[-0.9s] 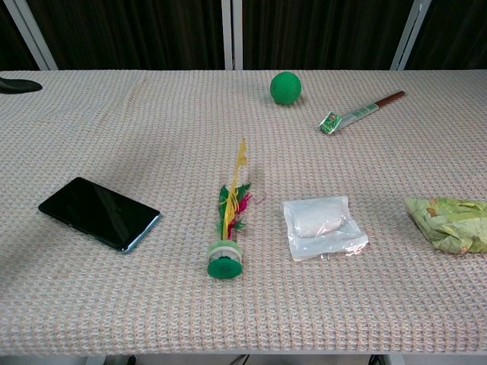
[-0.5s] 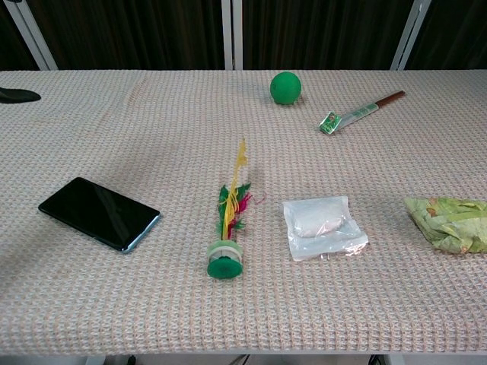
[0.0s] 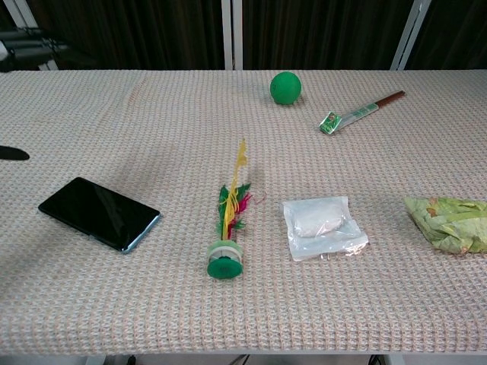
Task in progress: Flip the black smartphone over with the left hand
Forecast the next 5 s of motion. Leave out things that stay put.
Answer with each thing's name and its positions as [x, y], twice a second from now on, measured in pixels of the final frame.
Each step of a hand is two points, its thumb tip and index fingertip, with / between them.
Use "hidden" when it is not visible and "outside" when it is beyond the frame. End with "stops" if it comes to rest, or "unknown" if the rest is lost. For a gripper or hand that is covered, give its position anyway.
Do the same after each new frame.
black smartphone with blue back: [100, 214] [100, 214] [100, 214] [100, 214] [100, 215] [105, 213] [119, 184] [132, 175] [148, 185] stops
left robot hand: [29, 157]/[94, 62] [52, 230]/[141, 160] [61, 241]/[125, 189] [66, 244]/[124, 196] [71, 243]/[128, 199] [84, 235]/[126, 196] [110, 185]/[128, 180] [124, 162]/[137, 161] [147, 145]/[161, 144] outside outside

